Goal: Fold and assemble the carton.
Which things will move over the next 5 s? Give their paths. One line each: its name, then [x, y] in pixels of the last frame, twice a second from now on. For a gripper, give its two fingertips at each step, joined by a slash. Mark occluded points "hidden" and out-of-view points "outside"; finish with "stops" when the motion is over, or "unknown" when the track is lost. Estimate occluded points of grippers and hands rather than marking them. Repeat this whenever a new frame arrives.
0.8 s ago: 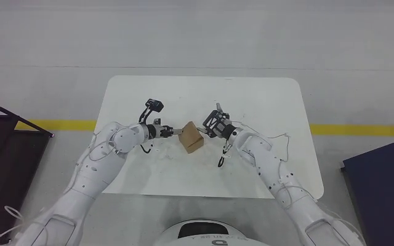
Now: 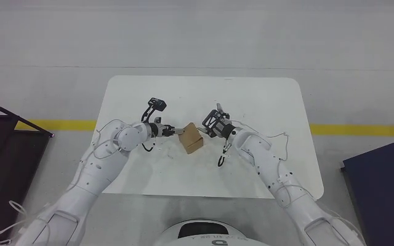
brown cardboard carton: [191, 138] [191, 138] [191, 137] [191, 137] [191, 137] [190, 138] [188, 140] [188, 140] [186, 141] stops
robot's right gripper: [197, 130]/[218, 105] [198, 129]/[219, 104] [194, 130]/[213, 103] [194, 131]/[214, 105] [198, 124]/[220, 100] [191, 133]/[208, 105] [194, 127]/[214, 102] [193, 133]/[210, 106] [189, 135]/[204, 108] [187, 135]/[201, 107] [187, 137]/[201, 110]

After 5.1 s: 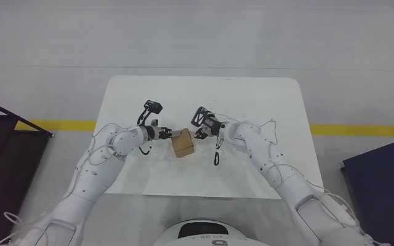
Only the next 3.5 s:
robot's left gripper: [158, 124]/[181, 134] [158, 124]/[181, 133] [158, 124]/[181, 132] [151, 115]/[175, 121] [125, 100]/[153, 98] [76, 102]/[117, 97] stops
robot's right gripper: [187, 136]/[202, 109] [186, 133]/[202, 105] [187, 131]/[204, 104] [193, 133]/[214, 110] [201, 119]/[227, 100] [248, 106]/[287, 89] stops

